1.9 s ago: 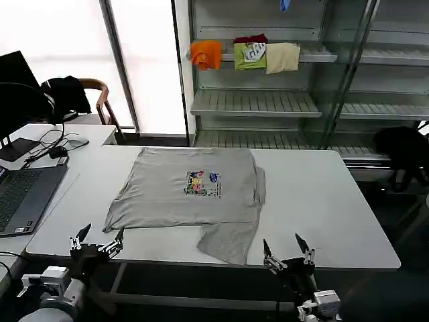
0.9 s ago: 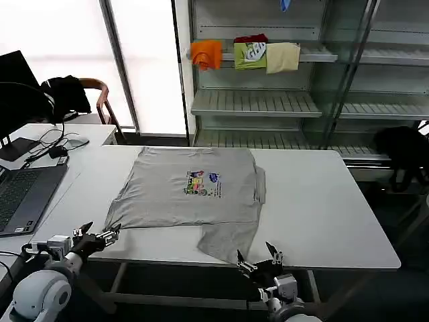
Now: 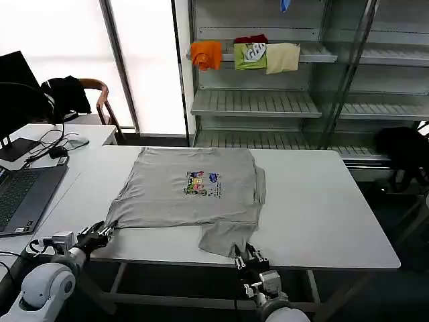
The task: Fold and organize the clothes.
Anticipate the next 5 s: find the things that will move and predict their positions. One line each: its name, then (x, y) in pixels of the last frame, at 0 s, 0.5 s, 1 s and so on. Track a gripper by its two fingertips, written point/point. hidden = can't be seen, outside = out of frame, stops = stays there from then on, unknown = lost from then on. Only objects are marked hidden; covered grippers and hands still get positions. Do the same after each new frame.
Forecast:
gray printed T-shirt: (194, 194) (195, 191) (195, 187) (195, 183) (193, 178) (192, 174) stops
left gripper: (104, 221)/(117, 221) (109, 209)/(119, 209) (115, 197)/(121, 197) (120, 185)/(123, 186) (125, 176)/(128, 177) (128, 169)/(132, 170) (123, 170)/(133, 169) (111, 170)/(132, 171) (108, 179)/(132, 181) (111, 188)/(134, 189) (115, 191)/(133, 190)
right gripper: (235, 245)/(247, 243) (240, 232)/(249, 231) (245, 219)/(251, 218) (248, 205)/(251, 204) (245, 181)/(248, 180) (243, 163)/(247, 162) (242, 169)/(252, 167) (245, 173)/(264, 167) (245, 186)/(269, 181) (242, 195)/(263, 191) (242, 195)/(259, 193)

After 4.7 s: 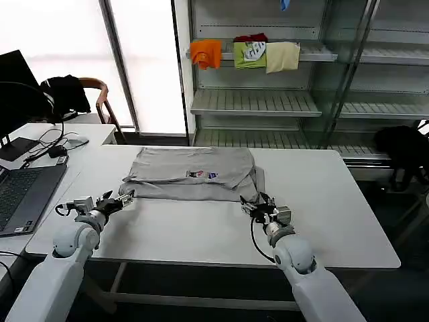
gray printed T-shirt: (192, 174) (192, 174) (193, 175) (195, 182) (198, 190) (198, 199) (197, 208) (196, 217) stops
left gripper: (113, 191)/(135, 190) (117, 191)/(132, 190) (122, 193)/(127, 193) (119, 201)/(122, 201) (113, 210)/(116, 210) (98, 210)/(111, 208) (82, 209)/(107, 207) (67, 209)/(103, 205) (77, 184)/(109, 184) (99, 173)/(127, 174) (117, 173)/(141, 175)
right gripper: (240, 195)/(260, 192) (243, 195)/(258, 194) (248, 195)/(254, 195) (254, 204)/(258, 204) (261, 215)/(264, 215) (263, 217)/(275, 213) (266, 219)/(286, 212) (269, 221)/(297, 210) (259, 176)/(286, 169) (250, 157)/(272, 151) (247, 157)/(266, 151)

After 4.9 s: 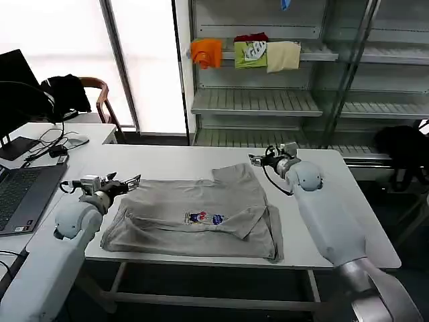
gray printed T-shirt: (196, 217) (196, 217) (196, 217) (195, 216) (194, 216) (194, 215) (193, 215) (192, 223) (191, 229) stops
left gripper: (117, 172)/(141, 175) (119, 173)/(141, 176) (119, 177)/(140, 180) (123, 176)/(137, 179) (126, 175)/(135, 177) (130, 174)/(132, 175) (125, 176)/(127, 178) (119, 193)/(121, 194) (115, 203)/(117, 204) (109, 211)/(122, 214) (104, 214)/(124, 217)
right gripper: (249, 155)/(267, 150) (243, 163)/(260, 156) (235, 169)/(249, 163) (236, 167)/(247, 163) (238, 165)/(244, 163) (239, 164)/(242, 162) (237, 160)/(239, 160) (237, 183)/(240, 182) (243, 211)/(247, 209) (244, 223)/(255, 215) (254, 223)/(272, 214)

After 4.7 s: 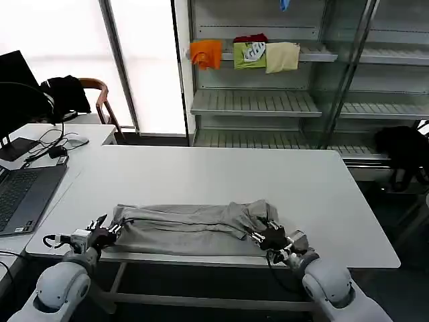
gray printed T-shirt: (194, 229) (194, 229) (195, 229) (195, 229) (195, 229) (195, 229) (195, 229) (194, 229) (179, 228) (156, 225) (147, 222)
left gripper: (107, 214)/(125, 218) (102, 215)/(124, 217) (98, 215)/(123, 216) (95, 217)/(123, 216) (100, 220)/(127, 219) (113, 219)/(129, 217) (123, 219)/(126, 219) (120, 216)/(123, 217) (103, 210)/(106, 211) (79, 203)/(82, 205) (84, 193)/(87, 194)
right gripper: (245, 227)/(259, 217) (261, 220)/(280, 211) (277, 213)/(302, 205) (294, 208)/(323, 202) (314, 213)/(345, 211) (316, 212)/(347, 211) (316, 212)/(347, 212) (315, 213)/(346, 212) (315, 212)/(345, 211) (314, 211)/(344, 210) (312, 209)/(343, 209)

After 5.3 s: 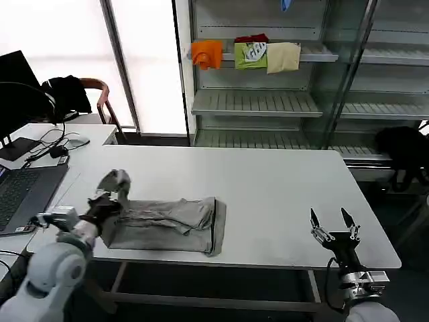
gray printed T-shirt: (158, 221) (178, 222) (179, 225) (181, 225) (181, 225) (181, 225) (181, 225) (182, 225) (183, 225) (180, 224) (146, 212)
left gripper: (113, 192)/(116, 193) (182, 200)/(186, 201) (209, 208)/(215, 211) (215, 205)/(228, 212) (186, 205)/(204, 211) (157, 206)/(179, 210) (135, 207)/(160, 209) (141, 211)/(163, 211) (147, 215)/(166, 214) (150, 212)/(160, 211) (123, 194)/(127, 194)
right gripper: (311, 207)/(342, 207) (310, 207)/(340, 207) (308, 207)/(338, 207) (306, 207)/(336, 207) (306, 207)/(336, 206) (305, 207)/(335, 206) (305, 207)/(335, 205) (305, 208)/(335, 206) (305, 208)/(335, 206) (304, 207)/(334, 205) (303, 204)/(333, 203)

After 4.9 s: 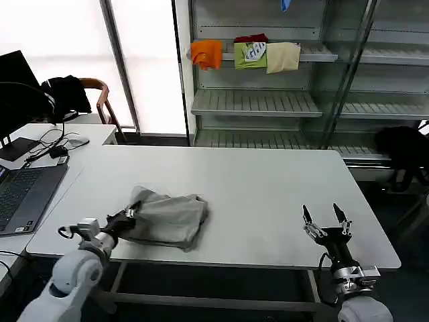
gray printed T-shirt: (163, 219) (80, 186) (104, 203) (121, 206) (137, 209) (137, 209) (137, 209) (137, 209) (140, 208) (168, 205) (186, 204)
left gripper: (137, 203)/(141, 202) (68, 162)/(70, 164) (129, 201)/(132, 202) (136, 178)/(152, 184) (143, 156)/(173, 167) (137, 164)/(168, 175) (132, 172)/(162, 182) (127, 180)/(157, 190) stops
right gripper: (304, 205)/(334, 203) (301, 203)/(330, 201) (302, 205)/(332, 203) (283, 200)/(311, 198) (263, 196)/(290, 193) (229, 200)/(252, 197) (196, 203)/(215, 201) (163, 207)/(178, 205) (171, 204)/(176, 204) (199, 197)/(202, 197) (233, 188)/(243, 186)

